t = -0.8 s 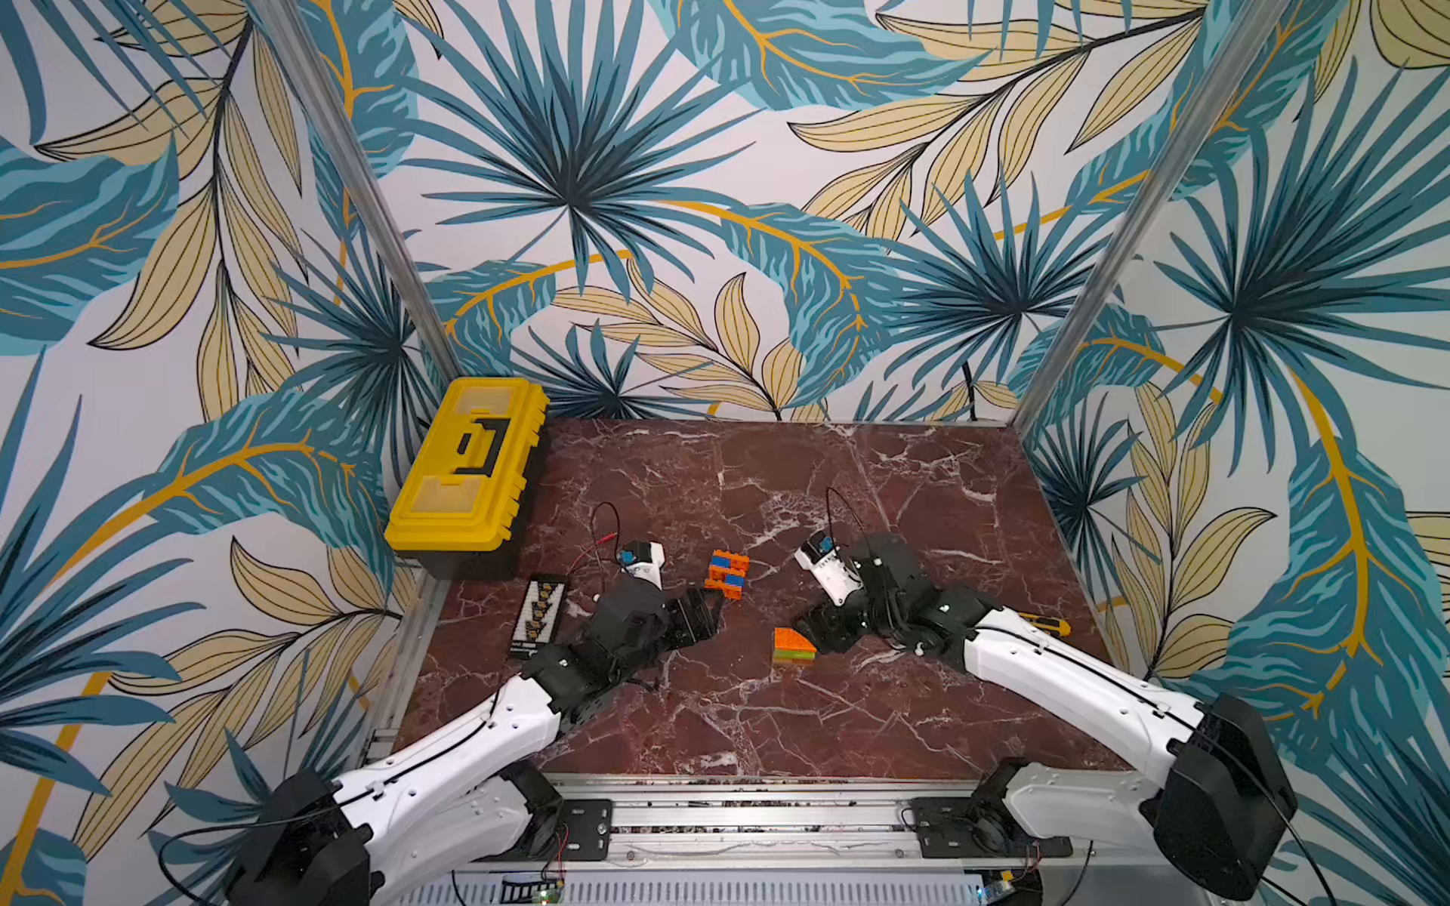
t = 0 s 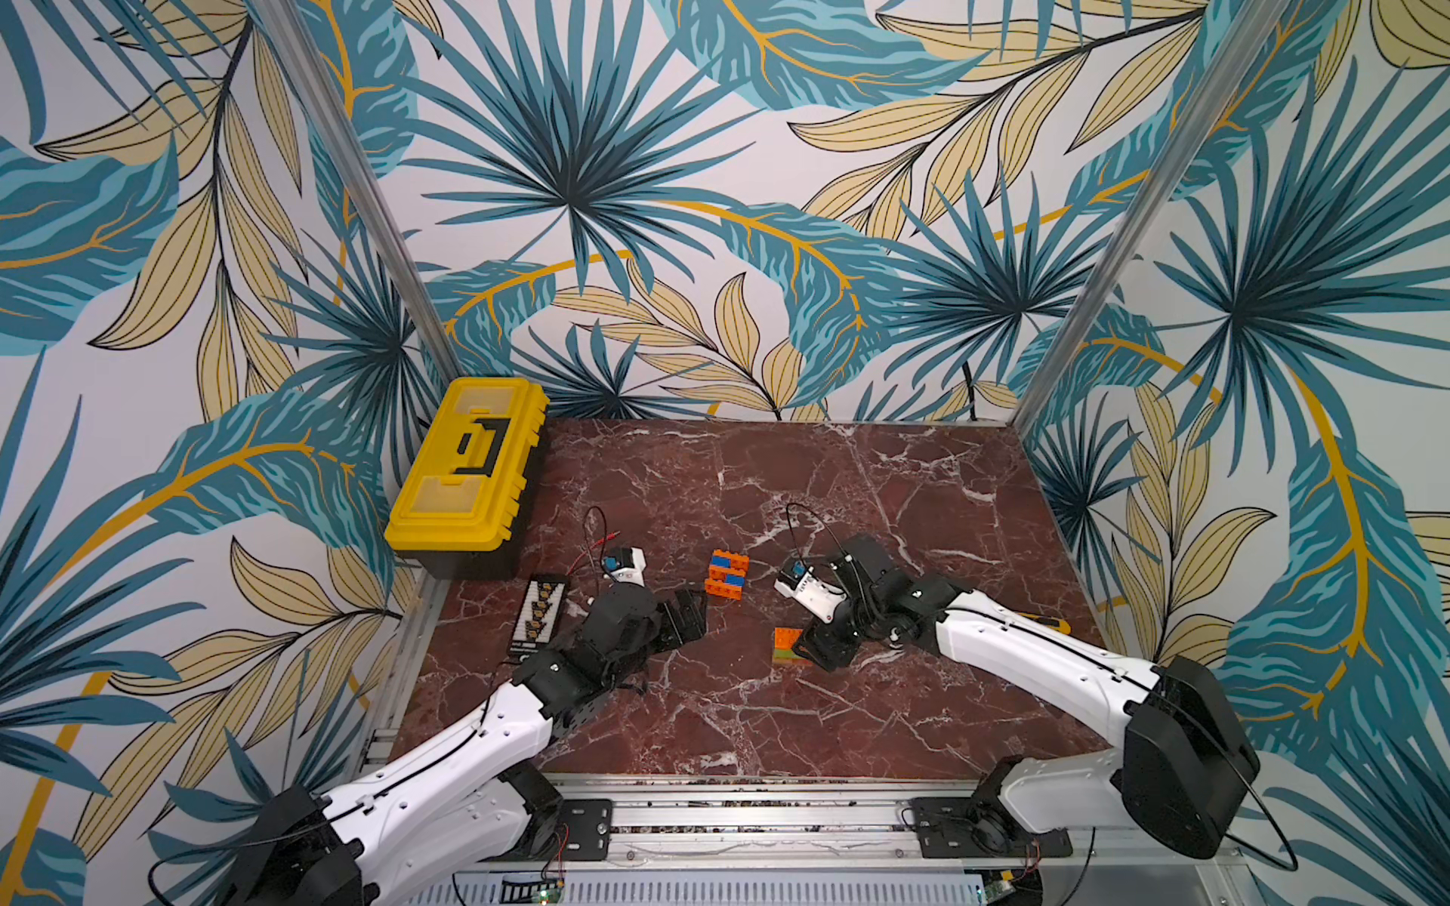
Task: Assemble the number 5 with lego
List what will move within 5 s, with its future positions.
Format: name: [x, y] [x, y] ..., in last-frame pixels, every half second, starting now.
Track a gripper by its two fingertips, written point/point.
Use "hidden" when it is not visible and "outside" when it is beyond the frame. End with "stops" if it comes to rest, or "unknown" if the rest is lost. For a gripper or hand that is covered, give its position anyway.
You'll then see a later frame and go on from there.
robot's right gripper: [794, 650]/[815, 618] [781, 656]/[803, 622] [779, 656]/[803, 624] [779, 658]/[802, 627] [784, 662]/[805, 629] [785, 658]/[801, 632] [779, 652]/[790, 637] [775, 637]/[785, 626] [775, 626]/[786, 616] [774, 623]/[788, 612] [785, 593]/[809, 573]

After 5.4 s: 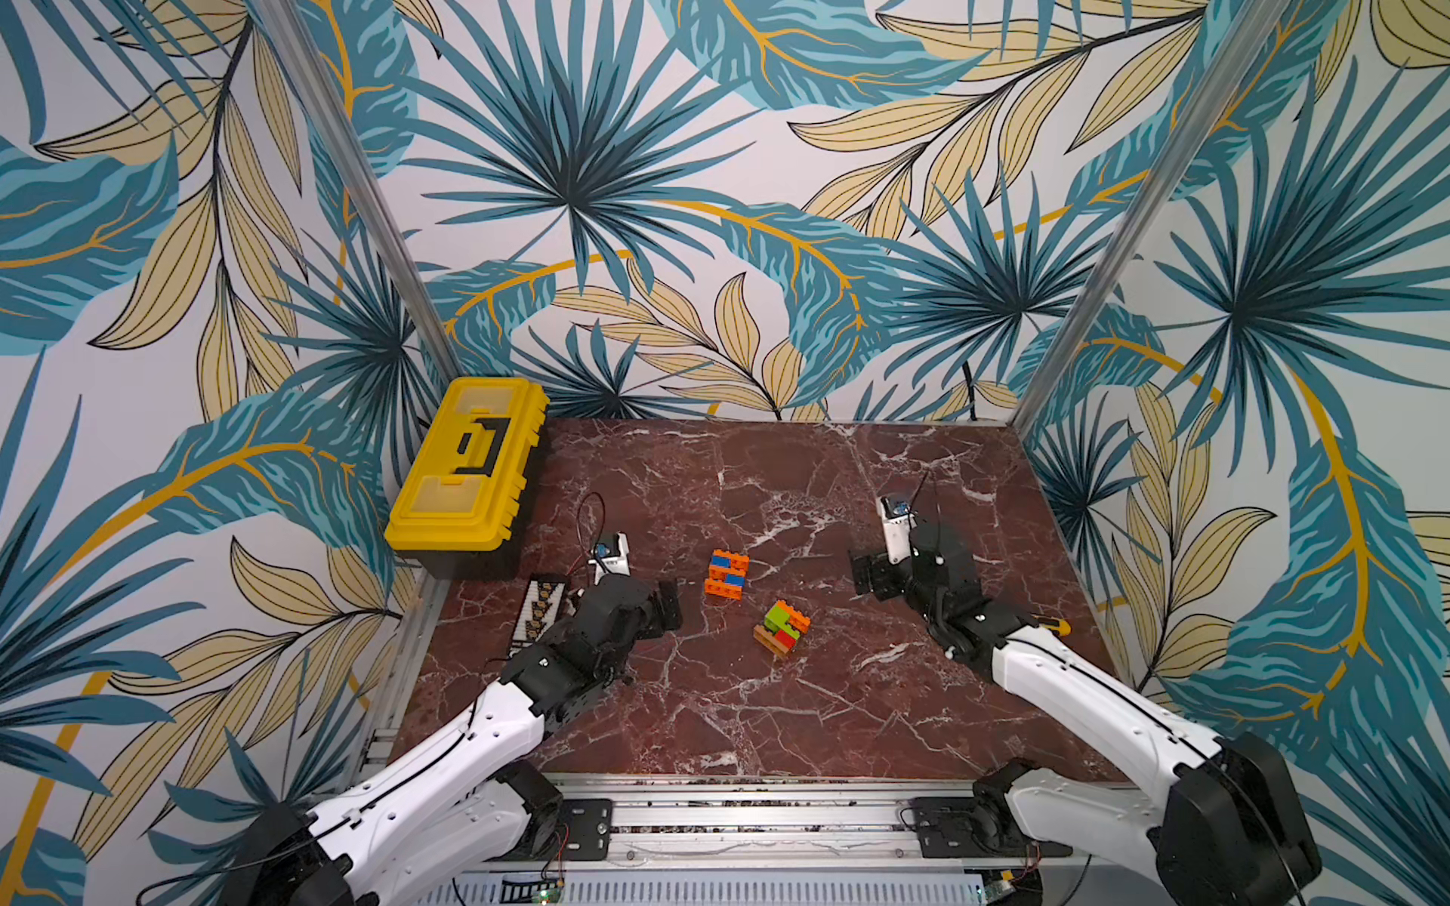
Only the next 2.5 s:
robot's left gripper: [614, 588]/[674, 581] [547, 567]/[611, 554] [518, 556]/[583, 541] [523, 555]/[582, 543] [520, 543]/[578, 533] [523, 536]/[581, 528]
robot's right gripper: [849, 550]/[906, 533] [930, 549]/[992, 557] [915, 547]/[972, 553] [919, 536]/[976, 545] stops

